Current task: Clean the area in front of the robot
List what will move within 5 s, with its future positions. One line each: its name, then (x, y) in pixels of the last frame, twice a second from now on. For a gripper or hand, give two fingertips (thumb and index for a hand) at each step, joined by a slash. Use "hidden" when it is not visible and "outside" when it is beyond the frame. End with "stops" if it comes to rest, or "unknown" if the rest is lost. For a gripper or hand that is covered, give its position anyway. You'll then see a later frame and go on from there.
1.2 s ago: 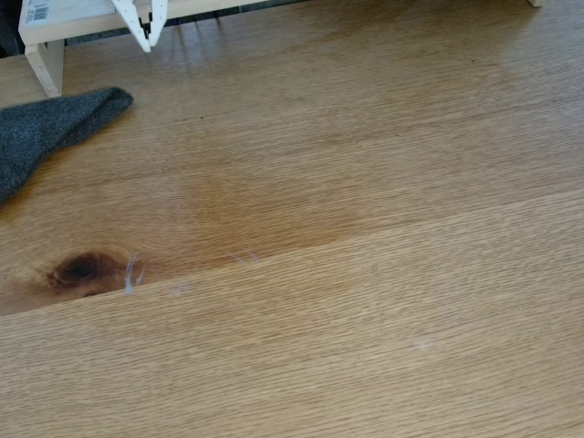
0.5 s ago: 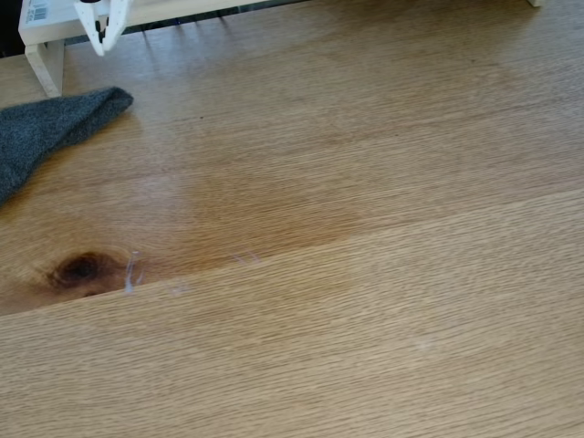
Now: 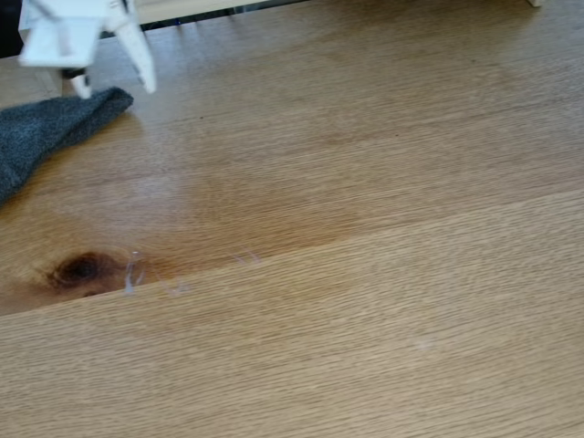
dark grey cloth: (44, 136) (44, 136) (42, 137) (23, 125) (85, 104) (224, 155) (285, 232) (186, 272) (122, 248) (217, 225) (238, 250)
white robot gripper: (86, 97)/(151, 91) (1, 134)/(36, 138) (2, 132)/(44, 140) outside (99, 76)/(135, 68) (189, 137)/(219, 123) (254, 224)/(279, 209) (149, 265)/(178, 261) (89, 244)/(120, 239) (191, 218)/(217, 205) (206, 241)/(233, 229)
human hand: outside outside (336, 9)/(349, 12) outside outside outside outside (493, 9)/(535, 80) outside outside (509, 16)/(551, 84)

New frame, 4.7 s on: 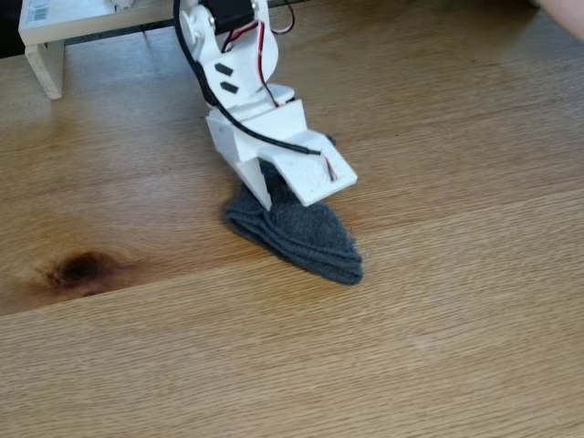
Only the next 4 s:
dark grey cloth: (293, 220) (202, 270) (90, 222) (5, 119) (25, 130) stops
white robot gripper: (269, 210)/(293, 193) (164, 261)/(193, 253) (59, 217)/(89, 209) outside (0, 130)/(5, 126) (47, 88)/(56, 84) (112, 34)/(118, 29) (139, 45)/(145, 40) (151, 49)/(157, 44)

